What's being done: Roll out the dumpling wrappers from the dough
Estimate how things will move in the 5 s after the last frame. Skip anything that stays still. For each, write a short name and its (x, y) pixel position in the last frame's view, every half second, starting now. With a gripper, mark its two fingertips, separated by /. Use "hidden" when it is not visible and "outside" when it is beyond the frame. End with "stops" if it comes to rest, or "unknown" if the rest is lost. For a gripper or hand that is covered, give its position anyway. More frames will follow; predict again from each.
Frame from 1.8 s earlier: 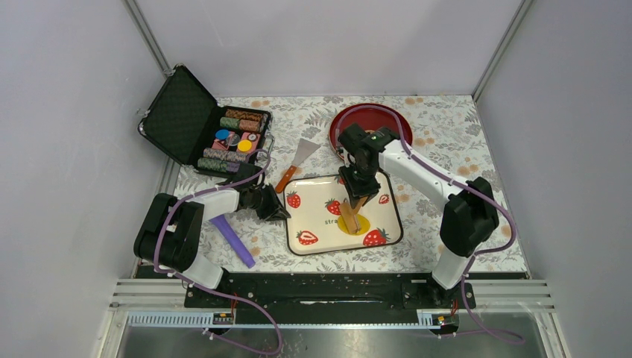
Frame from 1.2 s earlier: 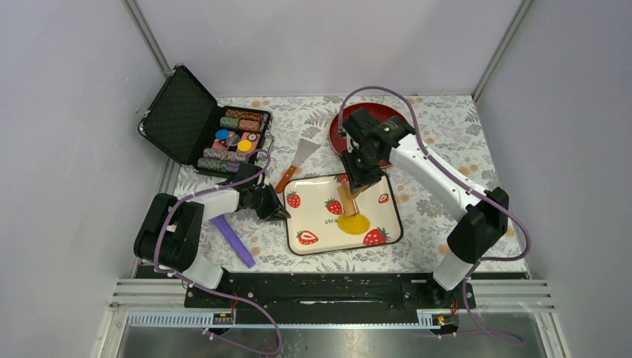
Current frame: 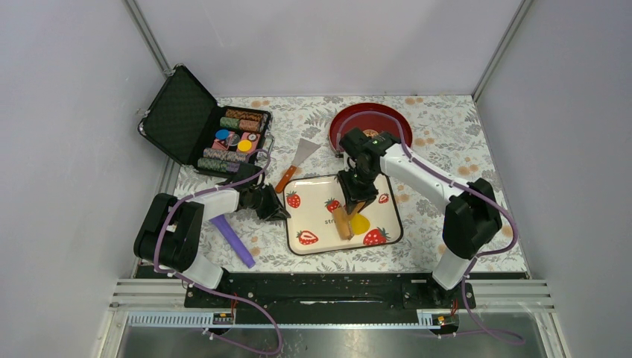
wooden dough roller: (347, 218) (343, 220) (336, 217) (359, 202) (363, 205) (369, 206) (373, 208) (370, 214) stops
robot's right gripper: (349, 215)/(358, 213) (347, 215)/(355, 214) (339, 211)/(347, 210) (361, 196)/(370, 195) (367, 203)/(375, 202) (374, 201)/(382, 202) (376, 199)/(384, 199) (372, 210)/(381, 210) (371, 213)/(379, 213) (375, 212)/(383, 213) (378, 212)/(386, 214)

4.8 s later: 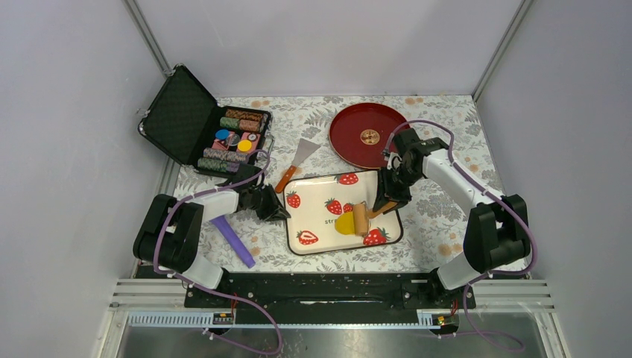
wooden dough roller: (368, 216) (372, 215) (375, 215) (388, 216) (390, 201) (377, 191) (367, 196) (357, 200) (354, 196) (356, 185) (359, 174)
robot's right gripper: (377, 213)/(385, 214) (380, 211)/(389, 213) (384, 211)/(392, 213) (392, 212)/(401, 214) (398, 204)/(407, 204) (362, 193)/(370, 192) (360, 197)/(369, 196) (356, 197)/(365, 196) (350, 198)/(358, 198) (327, 204)/(334, 205) (352, 173)/(360, 175)

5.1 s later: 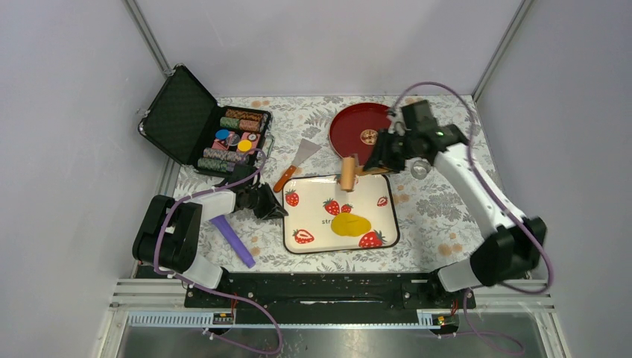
wooden dough roller: (359, 172) (396, 186) (418, 198) (423, 201) stops
metal ring cutter: (420, 169) (420, 169) (420, 169) (420, 169) (420, 169) (420, 169) (420, 169) (423, 171) (415, 158) (366, 188) (346, 210)
robot's right gripper: (363, 169)/(371, 171) (413, 193)/(417, 200) (425, 191)/(431, 206) (442, 202)/(459, 225) (438, 185)/(454, 206) (429, 160)/(441, 173) (422, 175)/(429, 182) (426, 179)/(427, 180) (419, 166)/(420, 166) (371, 193)/(372, 193) (354, 214)/(355, 213)

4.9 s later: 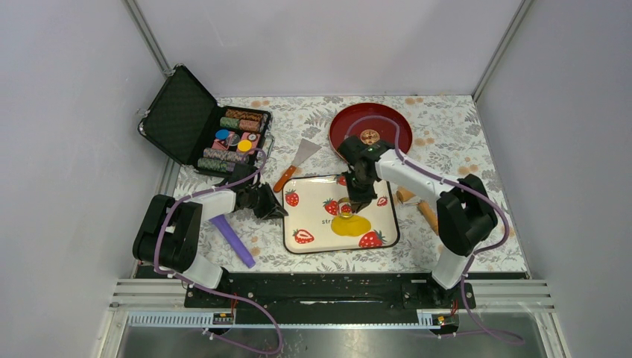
metal ring cutter: (346, 208) (346, 219) (345, 223) stops
robot's left gripper: (284, 215)/(286, 214) (284, 215)/(286, 214) (284, 215)/(286, 214) (284, 215)/(286, 214) (271, 217)/(282, 211) (278, 217)/(291, 212) (326, 216)/(335, 213) (336, 224)/(342, 222) stops
robot's right gripper: (354, 211)/(356, 210) (356, 222)/(357, 222) (354, 225)/(355, 224) (352, 226)/(359, 225) (348, 217)/(367, 215) (357, 216)/(373, 219) (353, 216)/(360, 221) (352, 218)/(358, 221) (354, 221)/(357, 223) stops

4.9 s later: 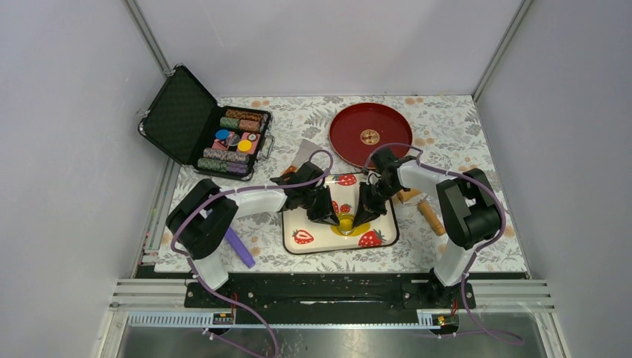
robot's left gripper: (337, 223)/(338, 223) (337, 224)/(338, 223) (337, 225)/(338, 225) (337, 226)/(338, 226) (337, 226)/(337, 226) (336, 227)/(337, 226) (336, 227)/(337, 226) (336, 226)/(337, 226) (335, 224)/(339, 224) (330, 222)/(338, 222) (330, 212)/(339, 211)
robot's right gripper: (355, 224)/(356, 224) (355, 225)/(356, 225) (355, 226)/(356, 226) (356, 227)/(356, 227) (356, 228)/(356, 228) (356, 228)/(356, 229) (356, 229)/(356, 229) (355, 227)/(356, 227) (353, 228)/(357, 229) (353, 225)/(364, 225) (355, 224)/(370, 223)

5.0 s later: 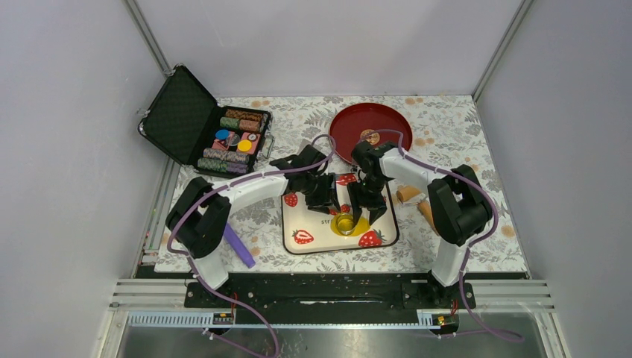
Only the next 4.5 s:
robot's left gripper: (330, 212)/(340, 210) (331, 220)/(338, 219) (334, 221)/(339, 220) (338, 222)/(339, 222) (338, 223)/(339, 222) (338, 223)/(339, 223) (332, 224)/(339, 223) (333, 206)/(345, 205) (293, 210)/(304, 205) (277, 229)/(287, 226)
robot's right gripper: (355, 224)/(370, 223) (357, 221)/(367, 223) (354, 221)/(357, 222) (355, 224)/(356, 224) (355, 224)/(356, 225) (356, 225)/(356, 225) (355, 224)/(361, 225) (349, 211)/(368, 214) (365, 217)/(383, 224) (363, 224)/(377, 230)

